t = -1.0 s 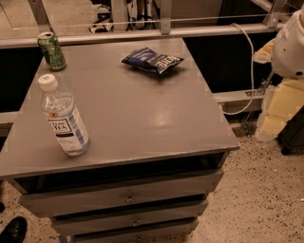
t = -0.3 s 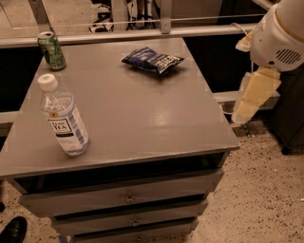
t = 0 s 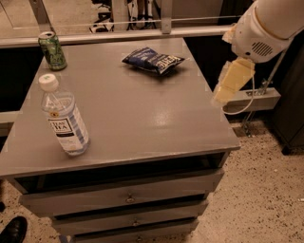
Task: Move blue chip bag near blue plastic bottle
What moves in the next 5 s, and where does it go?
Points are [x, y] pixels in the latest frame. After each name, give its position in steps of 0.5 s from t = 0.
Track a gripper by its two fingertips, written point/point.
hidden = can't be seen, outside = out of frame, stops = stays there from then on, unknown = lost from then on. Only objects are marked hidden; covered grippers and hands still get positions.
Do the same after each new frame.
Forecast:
blue chip bag: [152, 61] [152, 61] [152, 61] [152, 61] [152, 61] [151, 61] [149, 60] [148, 58] [151, 50] [142, 56] [133, 61]
robot gripper: [217, 104]/[224, 38] [187, 89]/[204, 35] [165, 83]/[185, 38] [151, 78]/[172, 41] [138, 77]/[161, 43] [142, 73]/[157, 47] [146, 68]/[154, 52] [149, 59]/[153, 51] [153, 48]/[156, 42] [145, 53]/[148, 46] [137, 59]/[141, 50]

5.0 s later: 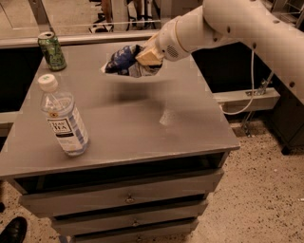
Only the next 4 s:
blue chip bag: [133, 61] [123, 76] [121, 90] [119, 100] [119, 106] stops
robot gripper: [137, 59]/[141, 50] [128, 74]/[132, 64] [125, 87]/[129, 76] [124, 96]/[127, 85] [123, 102]/[126, 91] [122, 105]/[124, 93] [132, 97]/[137, 71] [146, 83]/[156, 37] [161, 70]/[176, 3]

